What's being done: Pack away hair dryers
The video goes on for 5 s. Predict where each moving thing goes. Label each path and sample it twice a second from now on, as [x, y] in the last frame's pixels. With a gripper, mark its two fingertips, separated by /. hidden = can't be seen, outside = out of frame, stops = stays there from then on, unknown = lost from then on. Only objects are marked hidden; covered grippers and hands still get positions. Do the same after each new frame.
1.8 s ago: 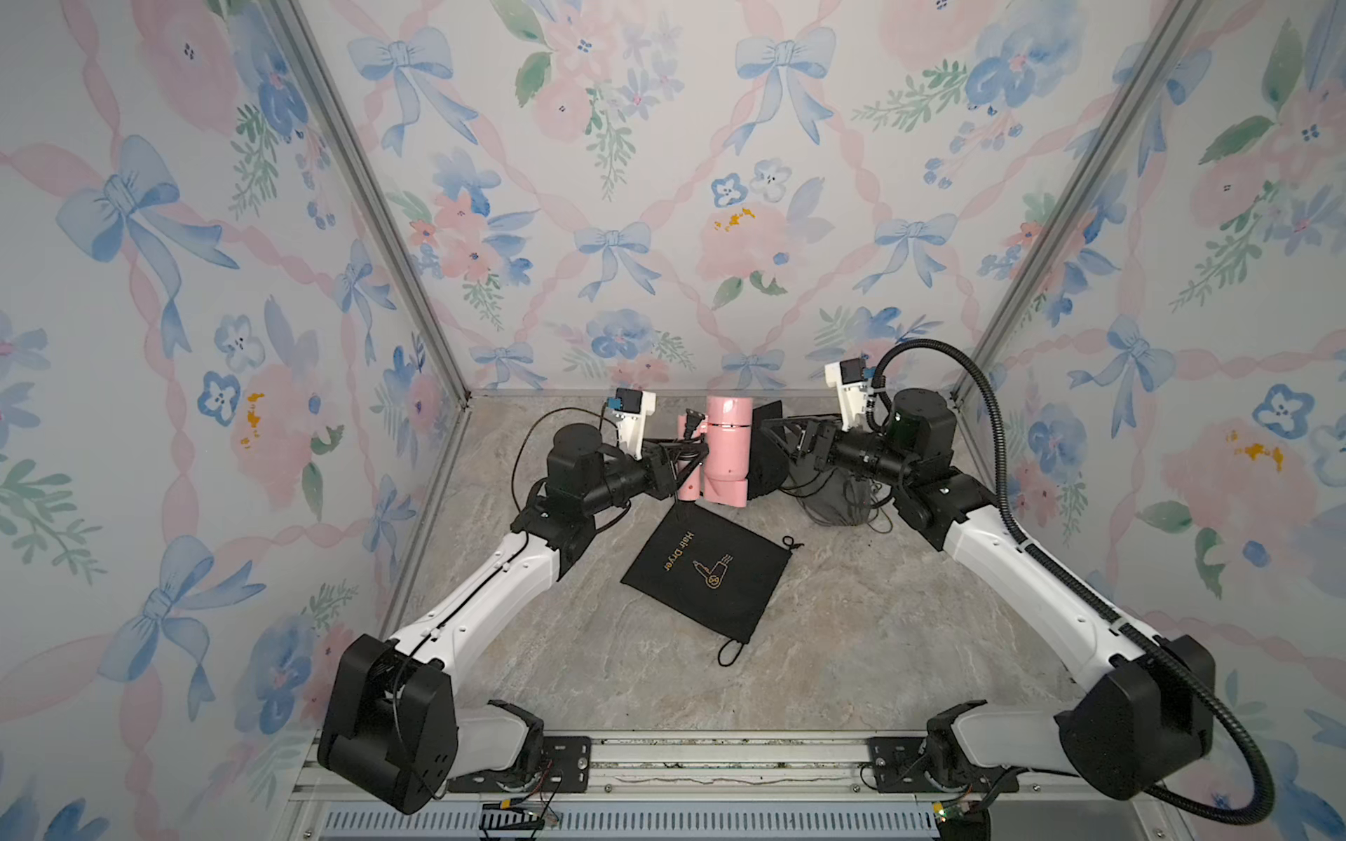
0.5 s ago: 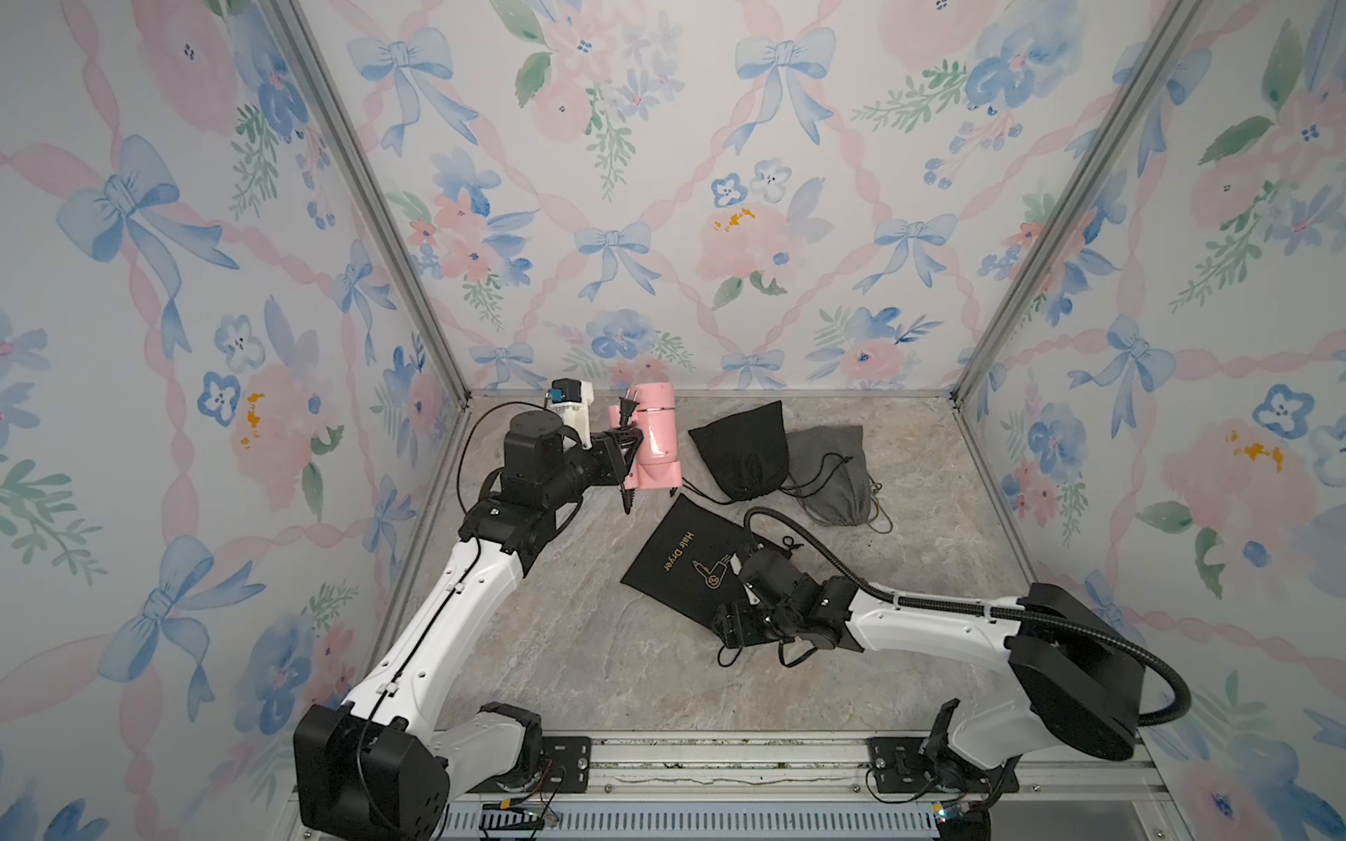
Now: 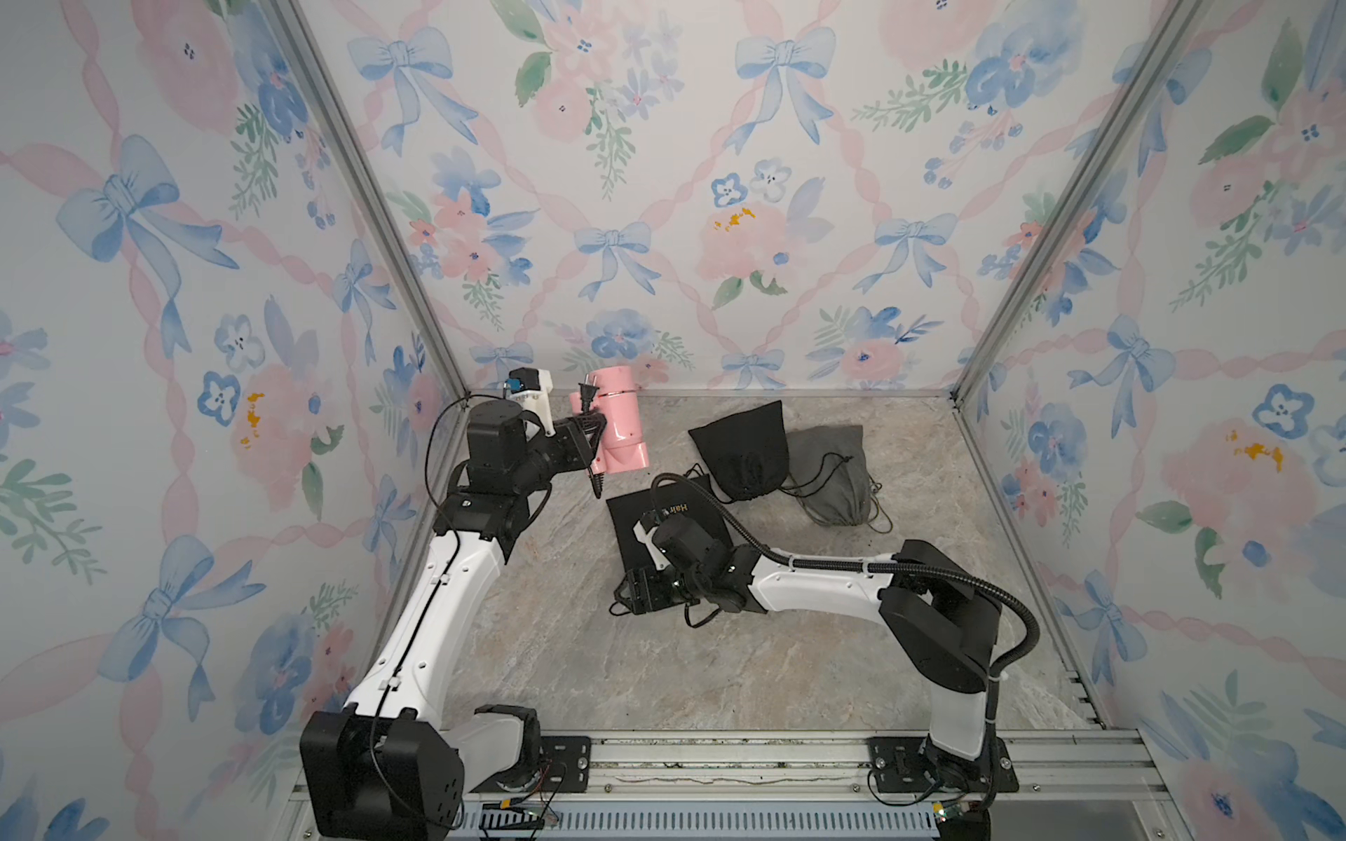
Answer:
pink hair dryer: [612, 420] [610, 429] [612, 434] [615, 439] [616, 442] [616, 442] [616, 442] [616, 443] [614, 447] [607, 451] [613, 479]
left gripper: [604, 418]/[599, 433] [602, 425]/[597, 439] [605, 429]/[600, 443] [608, 433]/[604, 448] [610, 435]/[606, 450] [610, 435]/[606, 450] [610, 435]/[606, 450] [609, 437]/[605, 452] [608, 442]/[604, 457] [601, 446]/[597, 461] [606, 475]/[602, 489]
right gripper: [623, 589]/[629, 608] [675, 620]/[702, 645] [674, 614]/[703, 637] [673, 607]/[704, 628] [674, 599]/[704, 618] [675, 594]/[706, 613] [678, 594]/[709, 614] [677, 584]/[702, 602] [666, 562]/[680, 573] [655, 548]/[666, 556] [654, 527]/[664, 535]

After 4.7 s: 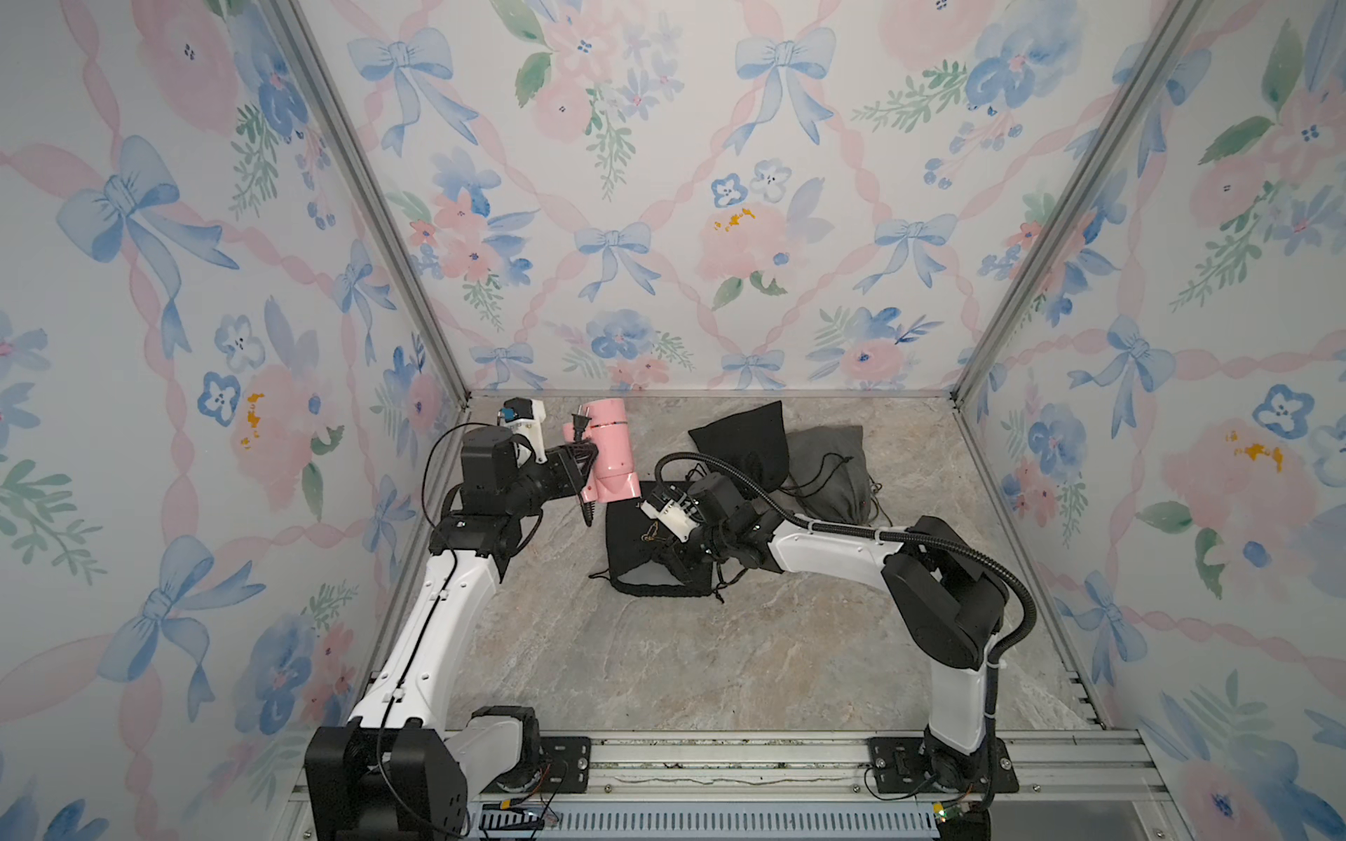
pink hair dryer: [604, 452] [618, 493] [633, 534] [636, 550] [629, 544] [622, 539] [612, 534] [601, 530] [594, 527] stops
black drawstring bag with gold print: [660, 538] [660, 523] [660, 508] [662, 497] [665, 491] [668, 484] [666, 490] [661, 507] [659, 516] stops
left gripper: [597, 448]/[593, 463] [611, 488]/[607, 503] [625, 528]/[620, 543] [629, 543]/[625, 558] [626, 536]/[622, 551] [622, 529]/[620, 544] [613, 523]/[612, 538] [599, 519]/[599, 534] [592, 516]/[592, 531] stops
right gripper: [652, 545]/[663, 553] [655, 518]/[664, 527] [659, 492]/[666, 500] [664, 476]/[670, 485] [671, 471]/[677, 479] [678, 465]/[684, 474] [674, 475]/[680, 484] [659, 500]/[667, 508] [652, 521]/[664, 533] [651, 541]/[670, 558] [650, 561]/[676, 583]

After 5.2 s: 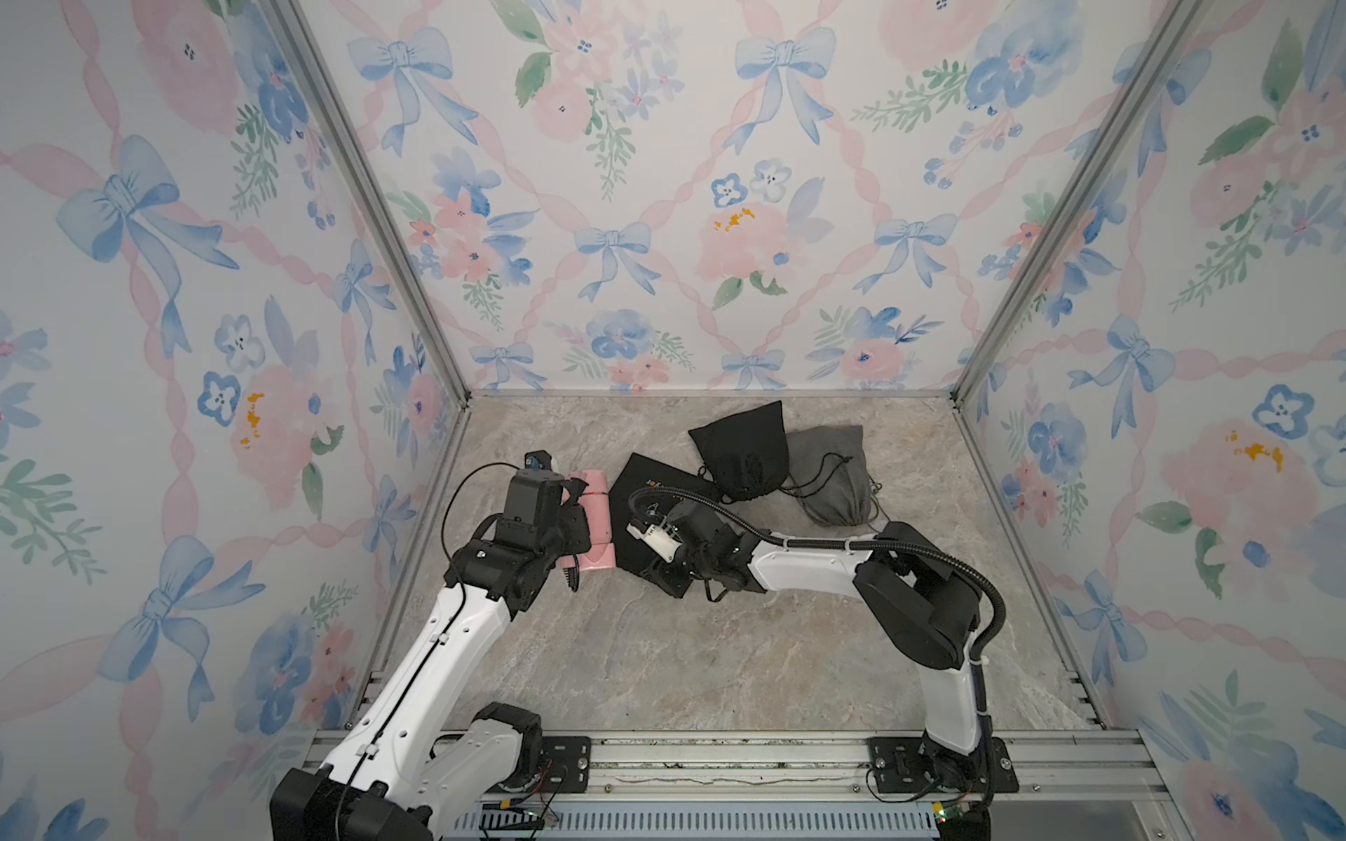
pink hair dryer: [589, 521] [589, 524] [589, 526] [589, 526] [589, 526] [589, 526] [588, 526] [586, 526] [585, 528] [590, 537] [607, 554]
left gripper: [585, 513]/[585, 528] [585, 515]/[585, 530] [585, 517]/[585, 532] [585, 517]/[585, 532] [585, 517]/[585, 532] [585, 517]/[585, 532] [584, 517]/[584, 532] [582, 518]/[582, 533] [581, 519]/[581, 534] [584, 528]/[584, 543] [599, 544]/[599, 559]
right gripper: [650, 570]/[679, 595] [649, 568]/[676, 592] [648, 566]/[673, 589] [650, 562]/[673, 585] [650, 566]/[673, 589] [648, 566]/[672, 588] [642, 563]/[668, 584] [638, 563]/[660, 582] [639, 568]/[654, 582] [640, 535]/[648, 544] [641, 505]/[647, 514]

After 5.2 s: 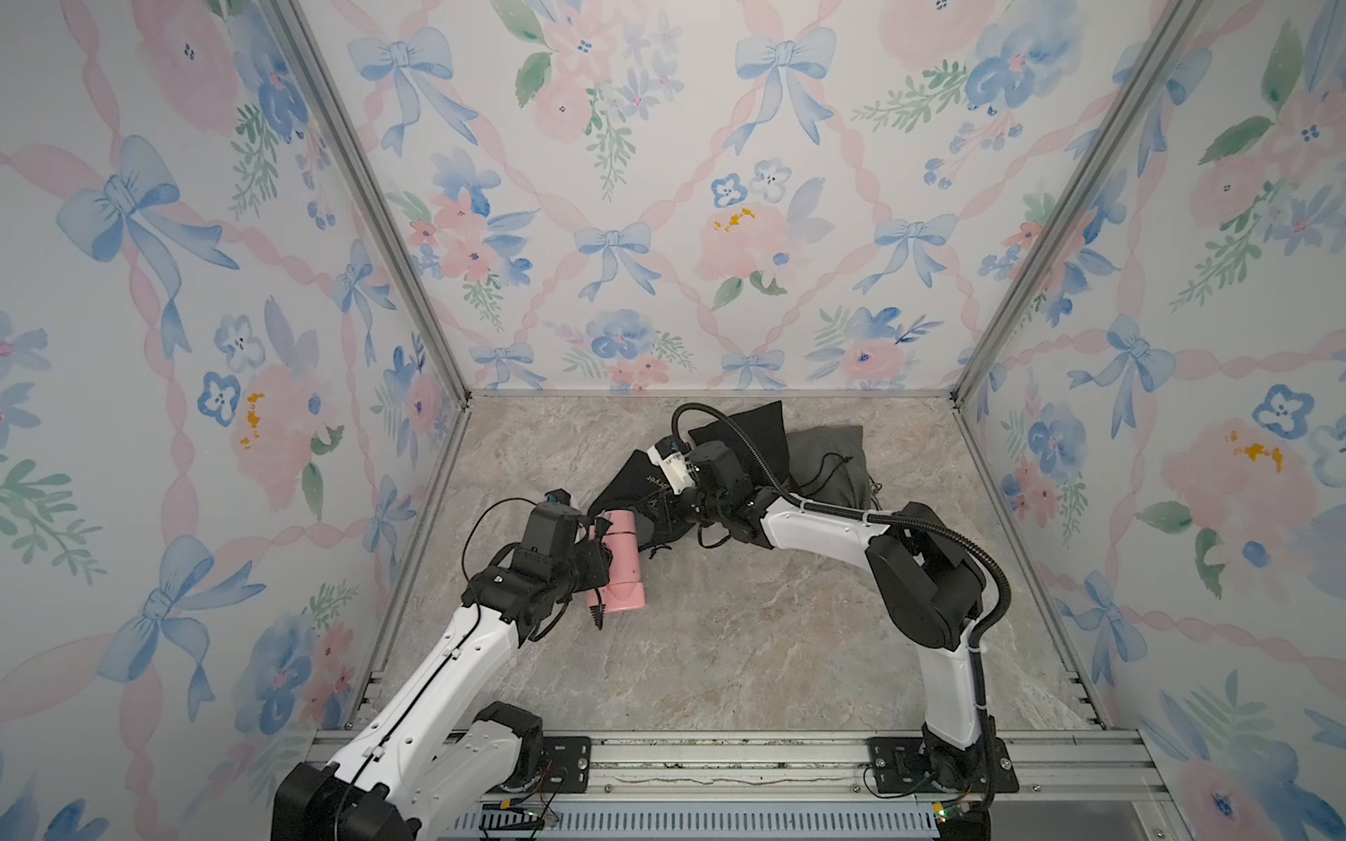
pink hair dryer: [616, 561] [627, 574] [639, 559] [646, 549] [646, 534] [646, 526] [648, 522] [655, 520] [661, 514] [663, 510] [666, 524]
black drawstring bag with gold print: [642, 505] [648, 507] [653, 510] [656, 513] [663, 497] [667, 488] [669, 485] [673, 483] [677, 480] [675, 480] [676, 497]
left gripper: [608, 551]/[608, 566] [623, 563]/[620, 578] [638, 549]/[635, 564] [648, 538]/[644, 553] [644, 521]/[641, 536] [643, 511]/[641, 526] [643, 508]/[641, 522] [647, 505]/[645, 520] [650, 500]/[648, 515] [649, 499]/[648, 513] [654, 514]/[653, 529]
right gripper: [642, 500]/[648, 509] [652, 486]/[656, 494] [658, 487]/[662, 495] [665, 490]/[669, 498] [670, 493]/[674, 501] [673, 496]/[677, 504] [673, 501]/[677, 510] [678, 509]/[682, 517] [681, 515]/[686, 524] stops

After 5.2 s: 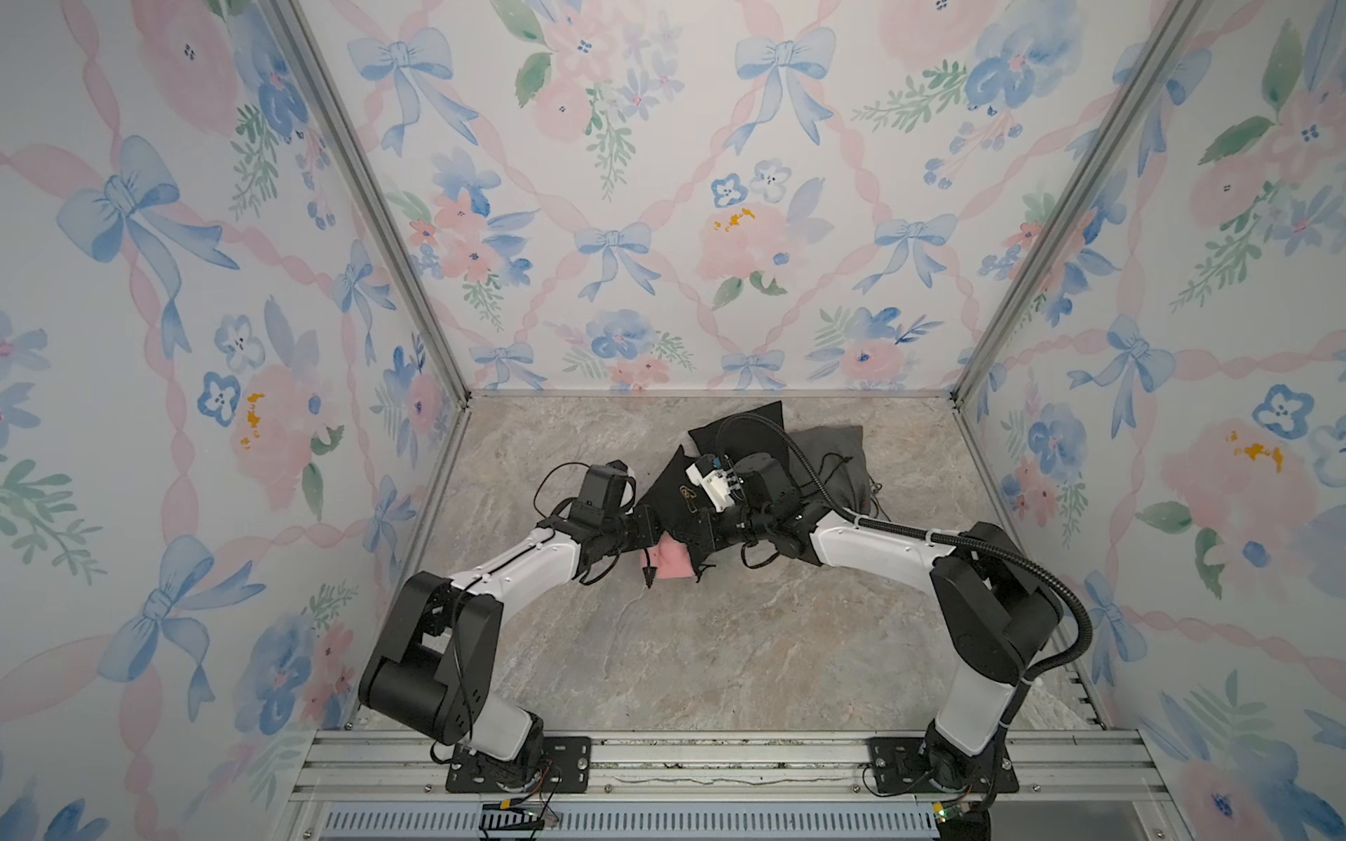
pink hair dryer: [669, 532] [671, 542] [684, 532] [697, 515] [706, 500] [710, 493] [711, 492] [713, 491] [714, 490] stops
black drawstring bag with gold print: [677, 507] [681, 515] [695, 498] [710, 480] [720, 463] stops
left gripper: [658, 524]/[656, 538] [660, 534]/[658, 549] [663, 524]/[663, 547] [658, 526]/[658, 555] [658, 533]/[658, 564] [670, 531]/[669, 562] [683, 519]/[681, 550] [693, 505]/[691, 537] [695, 500]/[693, 527] [692, 498]/[692, 519] [694, 494]/[694, 505]
right gripper: [688, 528]/[692, 536] [688, 524]/[692, 532] [699, 481]/[703, 489] [716, 456]/[720, 464] [736, 445]/[740, 453] [748, 444]/[753, 452] [752, 444]/[756, 452] stops

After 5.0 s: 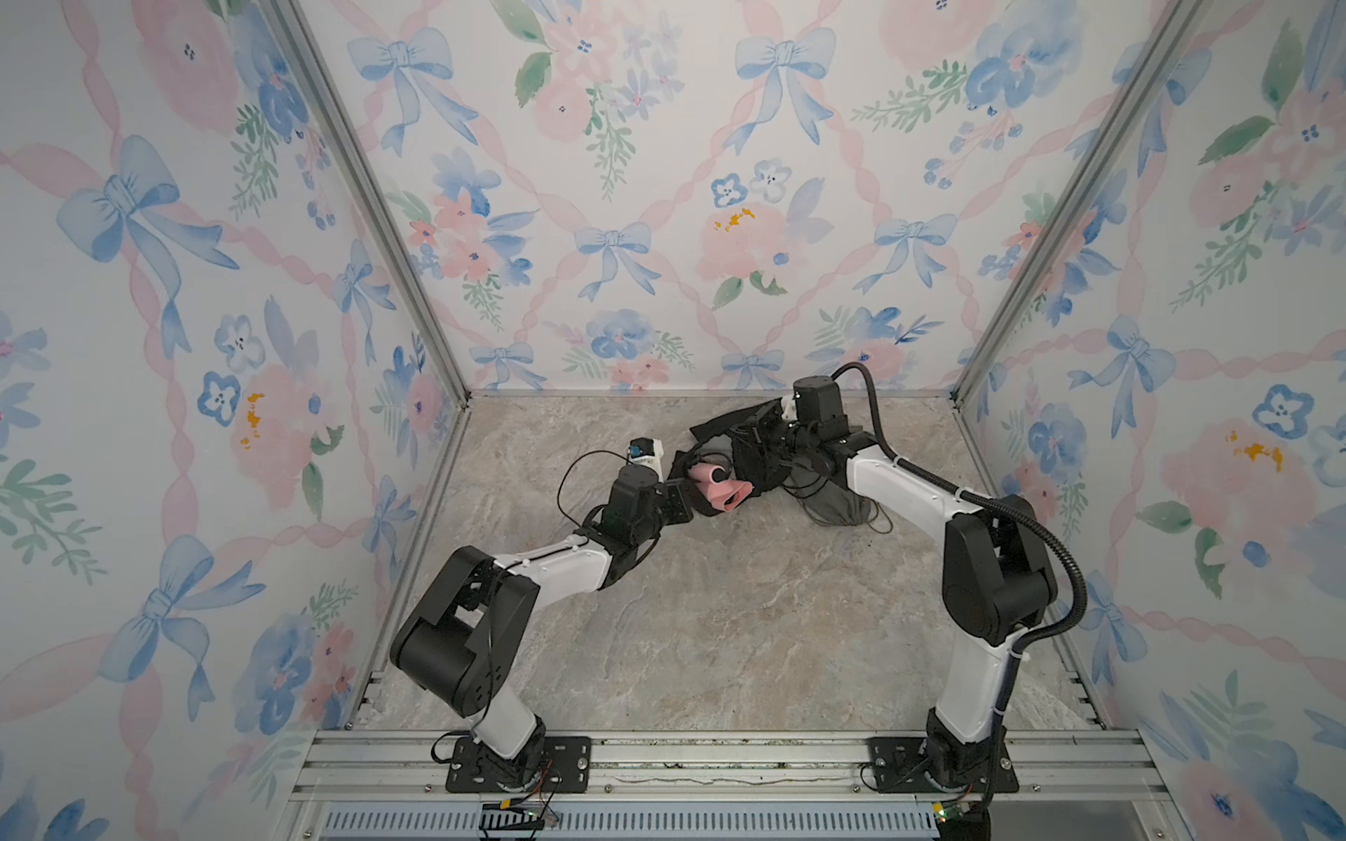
pink hair dryer: [715, 479] [723, 465] [728, 458] [718, 452] [702, 461] [699, 469] [696, 479] [690, 497] stops
black drawstring bag with gold print: [726, 465] [726, 458] [732, 454] [719, 458] [699, 467] [695, 469] [699, 471] [693, 492] stops
left gripper: [694, 494]/[694, 505] [671, 467]/[671, 477] [681, 452]/[681, 463] [665, 435]/[665, 446] [656, 442]/[656, 452] [654, 477]/[654, 488] [672, 514]/[672, 525] [668, 519]/[669, 534] [657, 497]/[659, 521] [648, 479]/[652, 510] [643, 477]/[647, 510]
right gripper: [759, 437]/[763, 446] [770, 416]/[774, 425] [776, 395]/[780, 404] [768, 394]/[773, 403] [743, 407]/[747, 415] [723, 397]/[728, 405] [702, 404]/[706, 413] [694, 427]/[700, 437] [691, 428]/[699, 442] [686, 428]/[699, 447] [688, 421]/[711, 449]

